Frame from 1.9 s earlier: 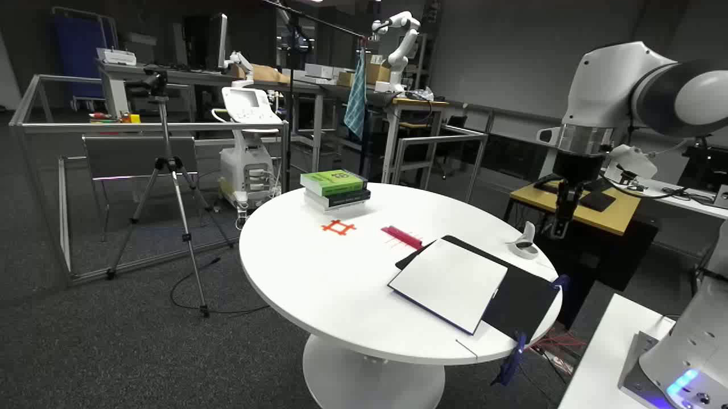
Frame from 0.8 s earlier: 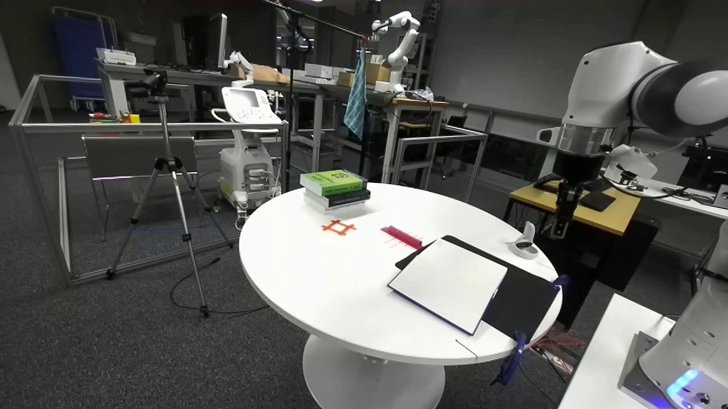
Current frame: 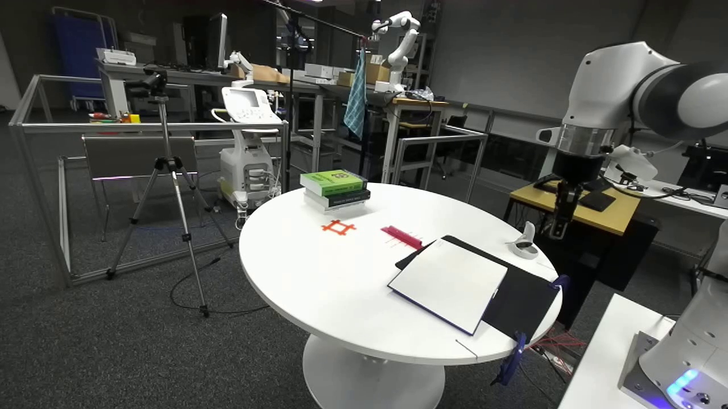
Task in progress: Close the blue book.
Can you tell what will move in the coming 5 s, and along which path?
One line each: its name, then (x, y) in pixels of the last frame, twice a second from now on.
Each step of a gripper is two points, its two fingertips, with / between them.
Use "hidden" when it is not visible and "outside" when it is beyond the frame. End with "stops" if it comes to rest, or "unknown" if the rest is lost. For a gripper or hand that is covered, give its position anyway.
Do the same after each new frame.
gripper: (555, 219)/(554, 236) (539, 237)/(545, 260) (534, 251)/(545, 275) (534, 252)/(545, 276) (534, 252)/(545, 276) (534, 252)/(545, 276) (527, 241)/(542, 268) (511, 220)/(537, 245) (505, 219)/(532, 242) stops

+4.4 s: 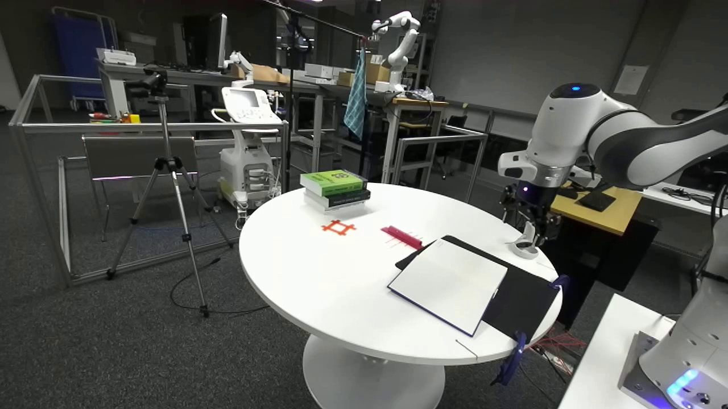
gripper: (505, 222)/(533, 244) (505, 222)/(533, 244) (513, 249)/(541, 276) (525, 278)/(553, 313) (525, 278)/(553, 313) (525, 278)/(553, 313) (525, 278)/(553, 313) (521, 272)/(548, 306) (504, 248)/(528, 279) (497, 266)/(522, 294) (493, 267)/(518, 295)

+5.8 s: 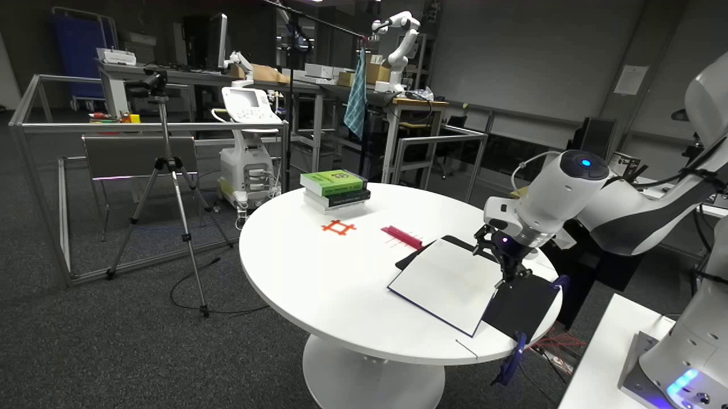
gripper: (474, 255)/(495, 286) (472, 248)/(490, 279) (474, 250)/(492, 282) (473, 251)/(490, 283) (478, 258)/(494, 291) (483, 265)/(500, 297) (486, 278)/(506, 308) (487, 286)/(508, 314) (481, 285)/(502, 313) stops

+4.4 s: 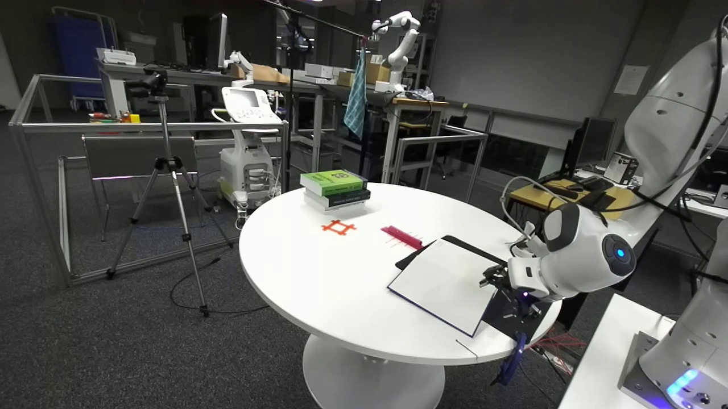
blue hardcover book: (448, 283) (448, 283) (448, 283) (448, 283) (448, 283) (448, 282) (447, 279) (449, 272) (452, 266) (454, 263) (456, 260)
gripper: (481, 288)/(503, 315) (478, 290)/(501, 316) (475, 290)/(497, 316) (468, 293)/(491, 319) (465, 295)/(487, 320) (461, 297)/(484, 322) (453, 293)/(475, 318) (444, 279)/(463, 305) (444, 263)/(459, 293) (450, 248)/(461, 280) (460, 238)/(465, 270)

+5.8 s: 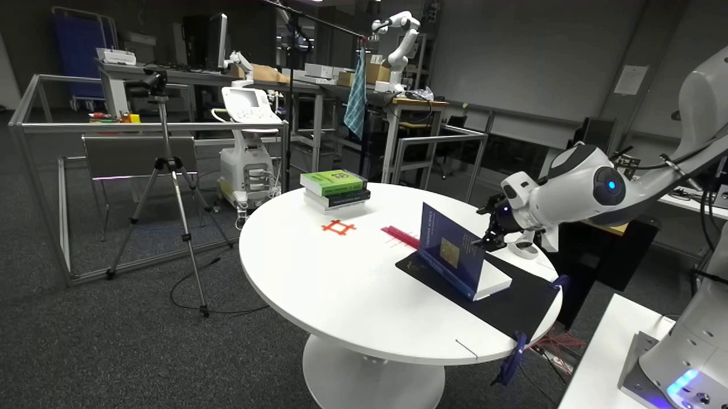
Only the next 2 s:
gripper: (477, 215)/(474, 243) (490, 215)/(483, 240) (499, 212)/(491, 234) (501, 214)/(493, 235) (502, 211)/(495, 230)

